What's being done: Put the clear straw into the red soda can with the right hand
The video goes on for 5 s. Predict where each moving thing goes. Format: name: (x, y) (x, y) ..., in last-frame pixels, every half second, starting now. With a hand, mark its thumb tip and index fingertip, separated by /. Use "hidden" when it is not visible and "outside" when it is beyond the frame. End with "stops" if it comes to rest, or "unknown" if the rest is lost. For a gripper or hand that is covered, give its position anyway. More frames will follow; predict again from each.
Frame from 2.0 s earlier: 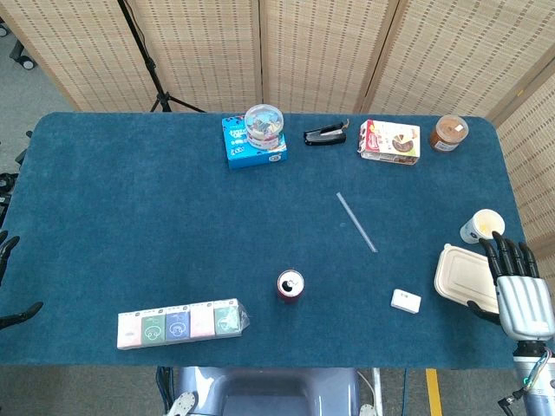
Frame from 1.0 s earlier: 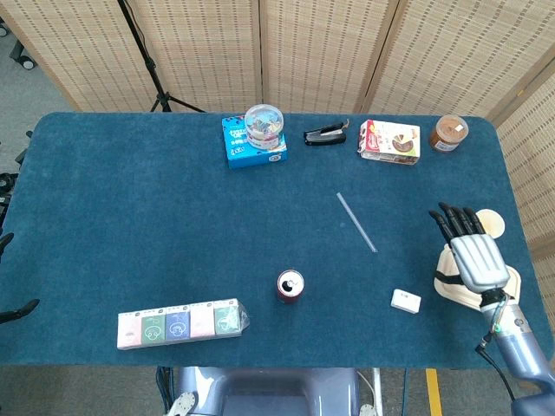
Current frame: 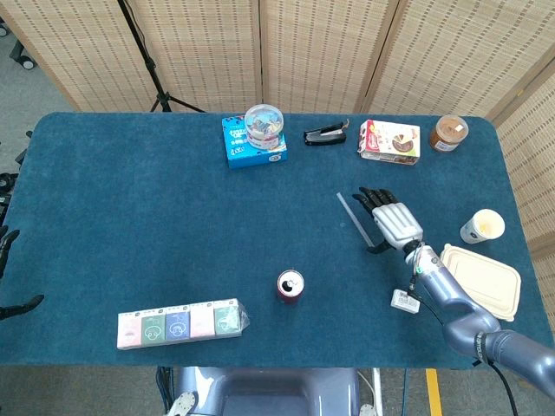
left robot hand: (43, 296)/(19, 231) (42, 295)/(17, 229) (41, 294)/(16, 229) (42, 295)/(17, 229) (43, 296)/(18, 230) (43, 296)/(19, 231) (40, 295)/(14, 229) (37, 293)/(10, 228) stops
right robot hand: (367, 249)/(353, 195) (357, 248)/(340, 197) (364, 249)/(346, 200) (374, 246)/(358, 198) (387, 232)/(370, 186) (376, 225)/(362, 177) (352, 218)/(350, 190) (338, 221)/(338, 198) (336, 218)/(336, 202) (338, 217)/(339, 205) (339, 216)/(340, 207)

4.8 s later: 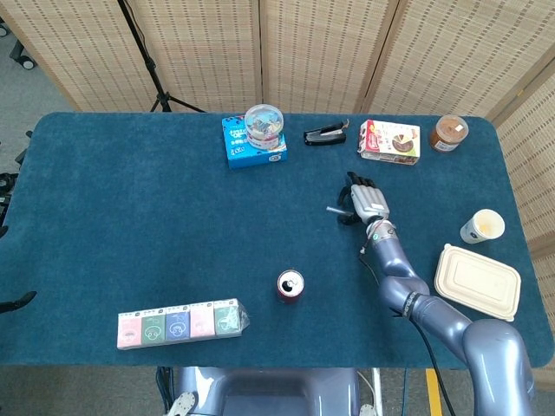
clear straw: (361, 218) (362, 217) (363, 209) (358, 206) (352, 210) (359, 216) (341, 233) (320, 252) (294, 270) (286, 270) (284, 270)
left robot hand: (36, 292)/(8, 227) (36, 291)/(8, 226) (36, 292)/(9, 227) (37, 294)/(10, 228) (33, 296)/(2, 231) (25, 300)/(0, 233) (24, 300)/(0, 233) (22, 299)/(0, 233) (16, 297)/(0, 231) (17, 292)/(0, 227) (13, 287)/(0, 223)
right robot hand: (338, 217)/(340, 206) (339, 215)/(341, 209) (341, 213)/(341, 207) (338, 211)/(337, 205) (336, 211)/(334, 205) (349, 211)/(345, 205) (337, 230)/(331, 224) (320, 250)/(312, 244) (294, 267)/(286, 261) (284, 266)/(277, 260) (282, 264)/(274, 258)

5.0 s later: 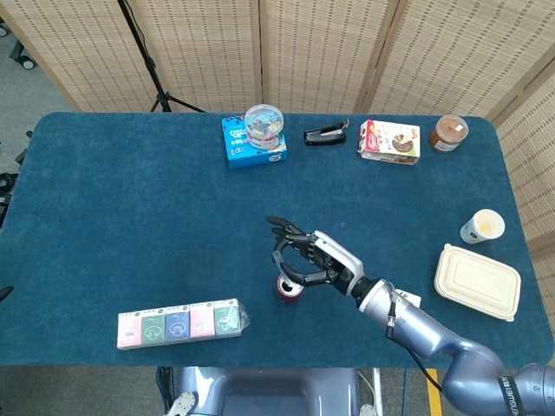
clear straw: (284, 270) (279, 274) (277, 275) (277, 275) (277, 275) (277, 275) (279, 277) (282, 279) (284, 281) (286, 285) (288, 288)
right robot hand: (282, 264)/(274, 258) (277, 270)/(269, 263) (275, 271)/(267, 264) (274, 271)/(267, 266) (275, 270)/(267, 264) (275, 271)/(268, 266) (277, 275)/(269, 270) (279, 277)/(272, 272) (282, 280)/(275, 274) (286, 283)/(279, 278) (289, 287)/(282, 283)

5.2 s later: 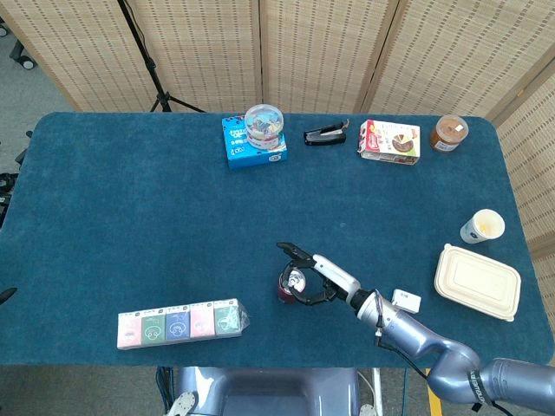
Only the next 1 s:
right robot hand: (290, 289)/(283, 285) (289, 289)/(276, 280) (297, 277)/(277, 253)

